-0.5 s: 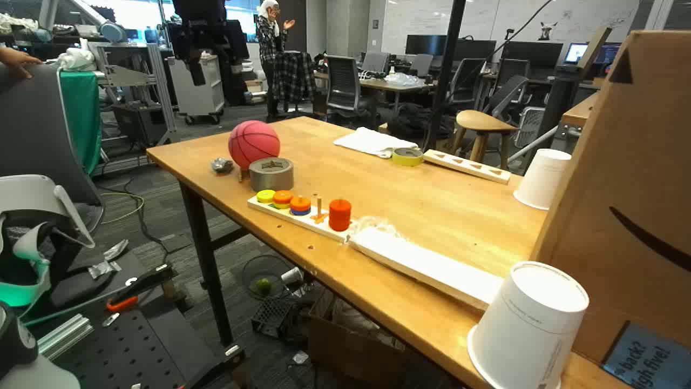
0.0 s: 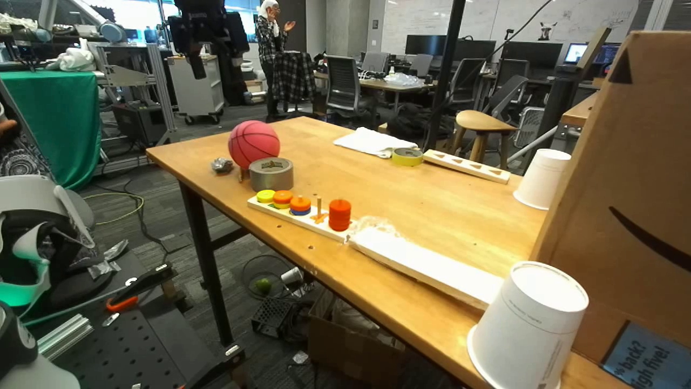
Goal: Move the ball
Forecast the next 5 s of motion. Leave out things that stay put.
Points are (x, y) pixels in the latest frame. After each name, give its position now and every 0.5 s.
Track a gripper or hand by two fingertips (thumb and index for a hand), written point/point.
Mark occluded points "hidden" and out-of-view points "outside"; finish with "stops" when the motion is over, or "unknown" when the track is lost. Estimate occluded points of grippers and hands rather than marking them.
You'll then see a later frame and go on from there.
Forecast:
pink basketball: (254, 146) (254, 146) (254, 146) (254, 146) (254, 146) (254, 146) (254, 146) (254, 146) (254, 146) (272, 147) (330, 149)
human hand on the left: outside outside outside outside outside (39, 153)/(54, 162) (21, 158)/(36, 166) outside outside outside outside
gripper: (238, 80)/(203, 78) (238, 80)/(203, 78) (237, 80)/(203, 79) (241, 78)/(203, 81) (243, 75)/(204, 82) (221, 91)/(185, 97) (228, 107)/(196, 112) (233, 123)/(208, 126) (217, 143)/(194, 146) (248, 144)/(227, 152) (302, 97)/(279, 110)

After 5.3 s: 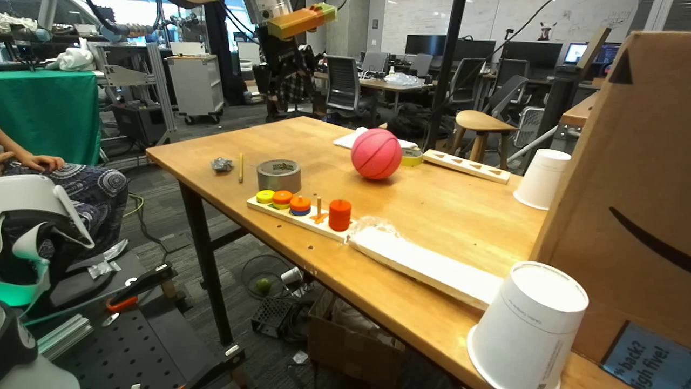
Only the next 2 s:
pink basketball: (376, 153) (421, 173) (462, 204) (473, 228) (435, 204)
gripper: (310, 94)/(283, 109) (291, 100)/(260, 116) (282, 104)/(250, 121) (296, 103)/(264, 122) (297, 102)/(265, 121)

